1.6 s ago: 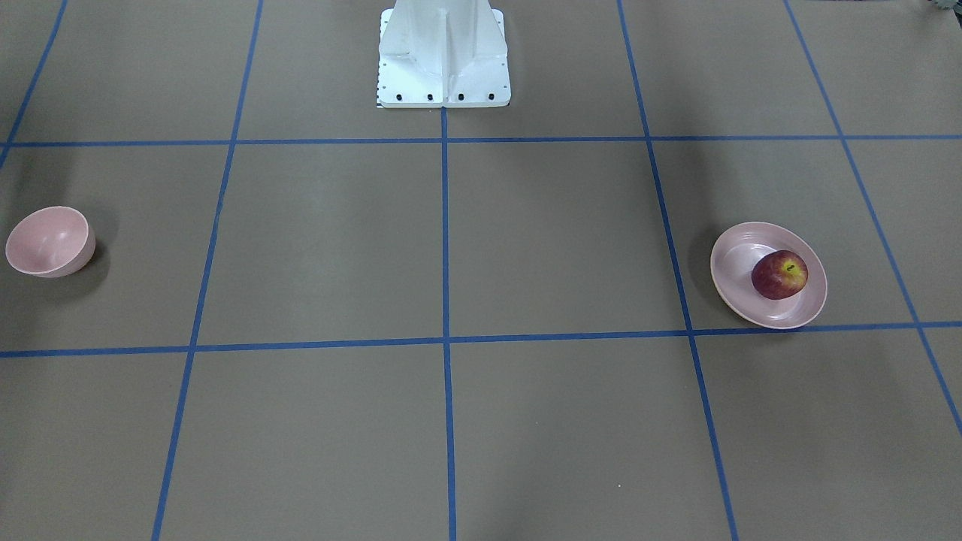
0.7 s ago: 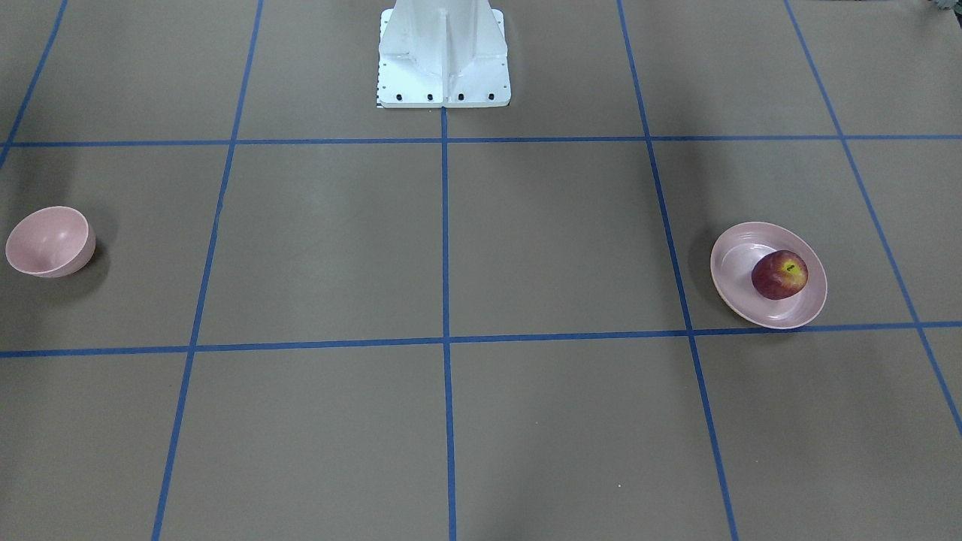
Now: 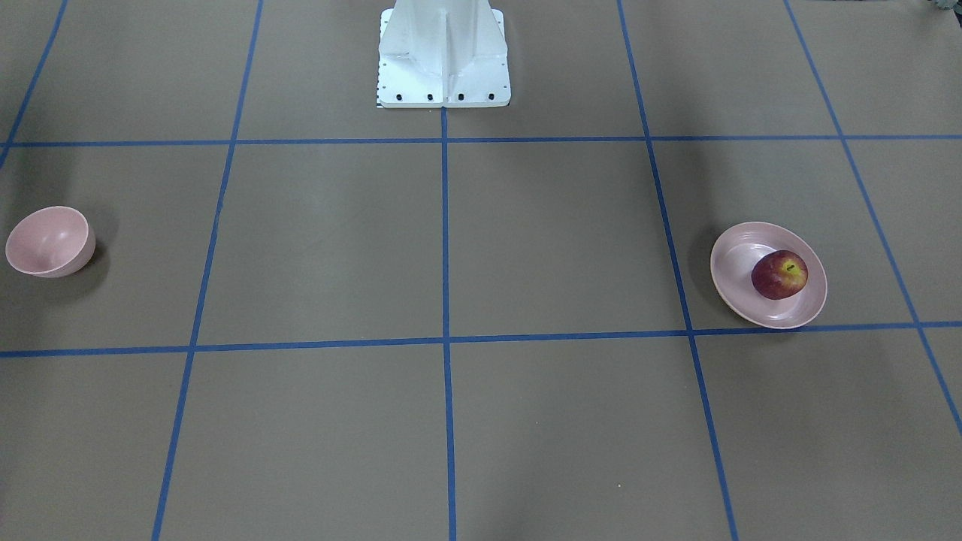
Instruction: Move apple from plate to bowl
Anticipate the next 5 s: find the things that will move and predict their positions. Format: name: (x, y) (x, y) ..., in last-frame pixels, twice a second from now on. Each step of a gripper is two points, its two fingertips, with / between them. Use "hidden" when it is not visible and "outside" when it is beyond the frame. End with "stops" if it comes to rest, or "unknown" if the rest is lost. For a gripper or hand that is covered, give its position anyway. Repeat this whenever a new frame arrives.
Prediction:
small pink bowl: (50, 242) (50, 242) (50, 242) (50, 242) (50, 242) (54, 240) (68, 235) (122, 232) (231, 234) (341, 236) (414, 237)
robot's right gripper: outside outside outside (23, 224)/outside (46, 231)/outside (50, 245)/(19, 249) (46, 251)/(44, 252) (86, 254)/(84, 254) (230, 275)/(228, 275) (350, 251)/(347, 251) (403, 233)/(401, 233)

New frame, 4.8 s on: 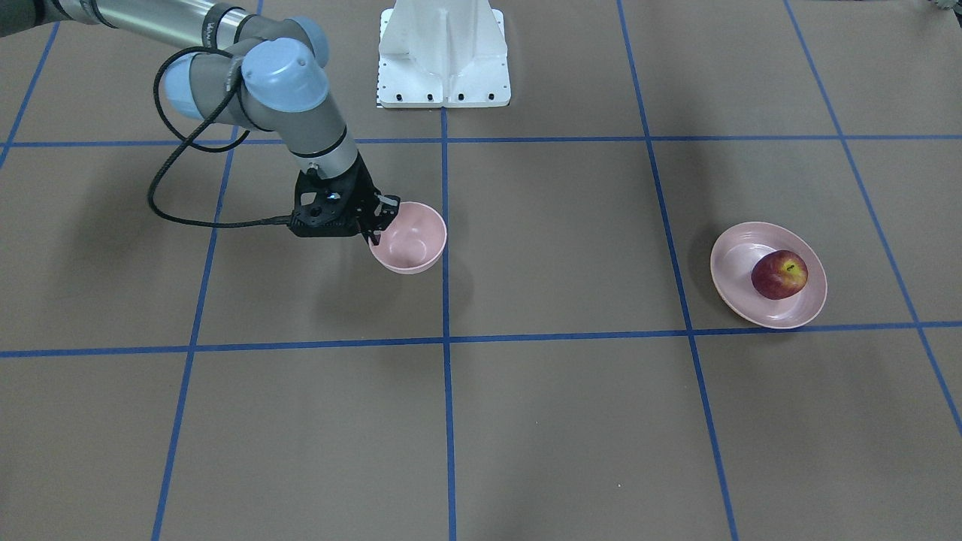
small pink bowl: (407, 237) (424, 237) (440, 237) stops
robot's left gripper: outside outside outside outside outside outside/(957, 202) (921, 227)/(862, 221) (847, 247)/(790, 248) (829, 284)/(775, 282) (818, 285)/(765, 282) (809, 279)/(758, 275)
robot's right gripper: (388, 237)/(385, 237) (417, 237)/(415, 237) (420, 238)/(418, 238) (424, 238)/(414, 238) (411, 244)/(361, 245) (251, 287)/(184, 295) (22, 291)/outside outside outside stops

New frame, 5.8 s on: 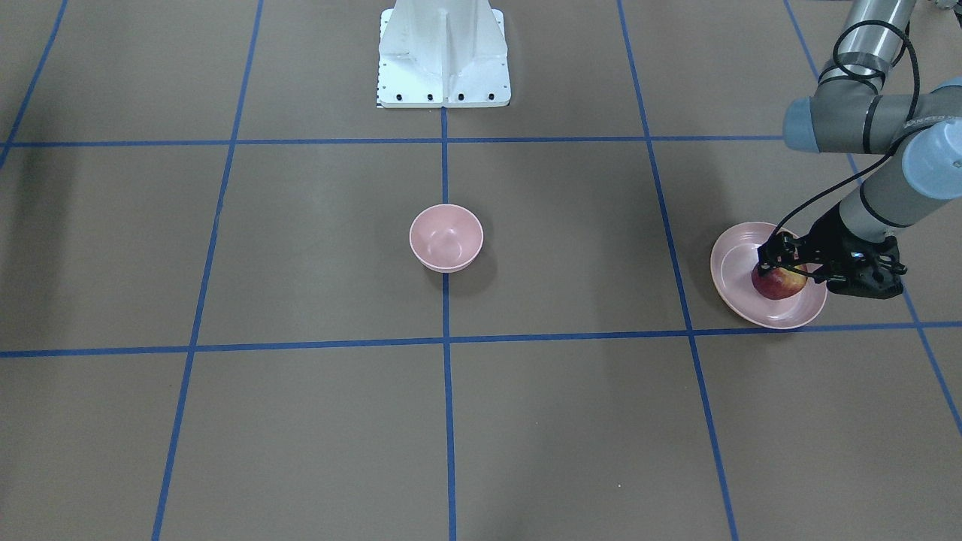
red apple: (779, 275) (779, 275) (779, 275) (779, 275) (779, 275) (693, 246) (596, 213) (507, 189) (467, 219) (446, 233) (445, 230)
robot's left gripper: (814, 280)/(762, 273) (816, 281)/(764, 275) (813, 282)/(761, 276) (808, 281)/(758, 274) (801, 279)/(757, 273) (787, 241)/(739, 235) (662, 195)/(612, 195) (528, 184)/(478, 185) (480, 225)/(431, 226) (468, 228)/(422, 229) (469, 226)/(423, 227)

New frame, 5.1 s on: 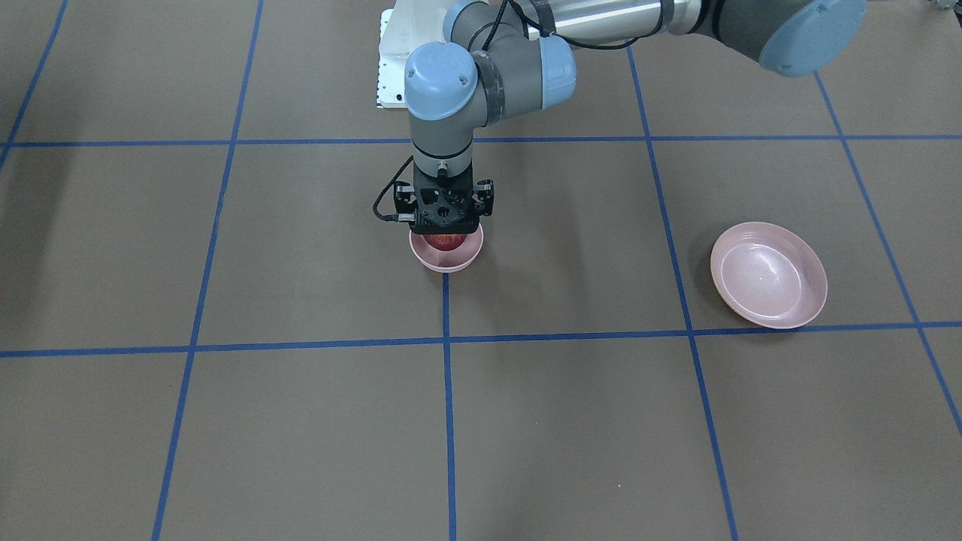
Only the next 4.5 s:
robot's left gripper: (469, 227)/(423, 228) (469, 236)/(424, 236) (469, 236)/(420, 235) (479, 233)/(424, 232) (599, 251)/(541, 245) (803, 276)/(740, 262) outside/(920, 235) outside outside outside

